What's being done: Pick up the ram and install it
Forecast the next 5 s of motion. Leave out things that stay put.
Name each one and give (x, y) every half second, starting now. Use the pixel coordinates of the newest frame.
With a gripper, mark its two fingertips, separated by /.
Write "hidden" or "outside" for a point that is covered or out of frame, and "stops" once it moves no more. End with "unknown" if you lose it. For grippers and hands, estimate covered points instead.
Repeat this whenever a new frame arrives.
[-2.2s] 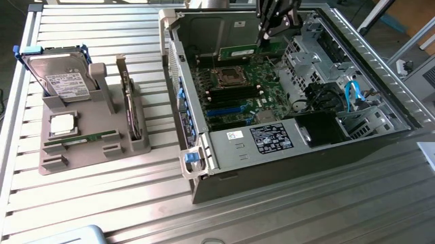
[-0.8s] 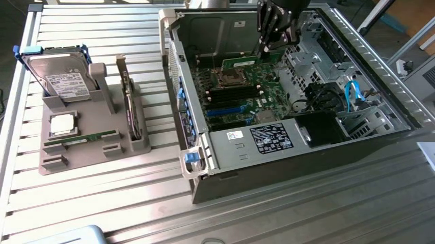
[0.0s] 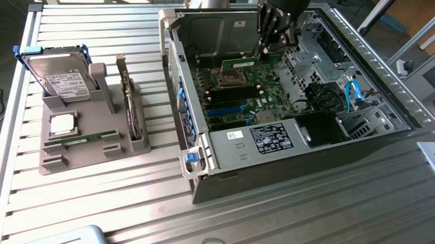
green RAM stick: (251, 62) (252, 62) (252, 64) (251, 67) (249, 71) (247, 75) (246, 78) (245, 80) (243, 82) stops
gripper: (262, 56)/(263, 56) (263, 56)/(264, 56) (264, 57)/(264, 57) (262, 60)/(262, 61) (260, 64)/(261, 65) (259, 68)/(259, 69) (257, 72)/(257, 73) (256, 75)/(256, 76) (255, 76)/(255, 76) (254, 76)/(254, 77) (253, 79)/(253, 79)

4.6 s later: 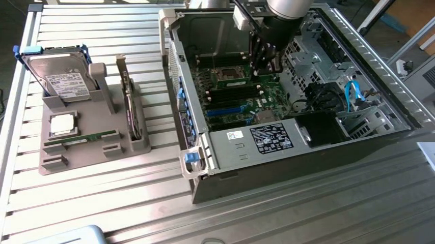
green RAM stick: (242, 83) (241, 85) (241, 87) (240, 87) (239, 89) stops
gripper: (254, 76)/(254, 77) (253, 79)/(253, 80) (252, 82)/(253, 82) (252, 82)/(252, 83) (250, 84)/(250, 85) stops

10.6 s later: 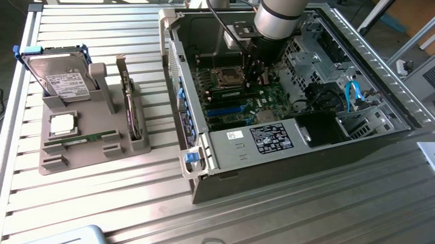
gripper: (247, 88)/(247, 88) (246, 86)/(247, 90) (245, 83)/(248, 92) (246, 82)/(249, 91) (248, 75)/(252, 84) (251, 67)/(255, 76) (253, 62)/(257, 71) (255, 57)/(259, 66) (257, 54)/(261, 63) stops

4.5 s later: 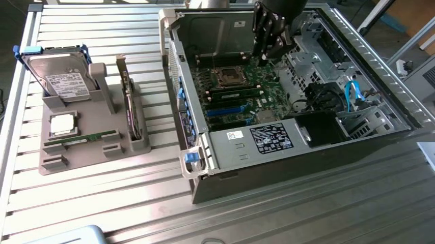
gripper: (257, 54)/(261, 63) (257, 54)/(261, 63) (257, 54)/(261, 63) (258, 57)/(259, 60) (259, 58)/(259, 58) (259, 58)/(259, 58) (259, 58)/(259, 58) (259, 58)/(259, 58) (271, 57)/(271, 57) (277, 57)/(277, 57) (276, 59)/(276, 59)

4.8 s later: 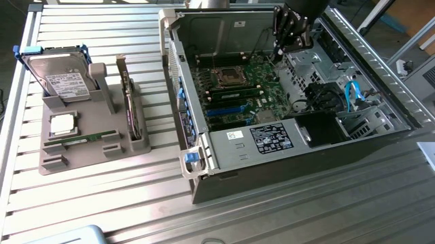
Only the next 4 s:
gripper: (276, 57)/(276, 57) (275, 61)/(275, 61) (273, 65)/(273, 66) (272, 68)/(272, 69) (270, 73)/(270, 73) (268, 77)/(268, 77) (267, 80)/(267, 80) stops

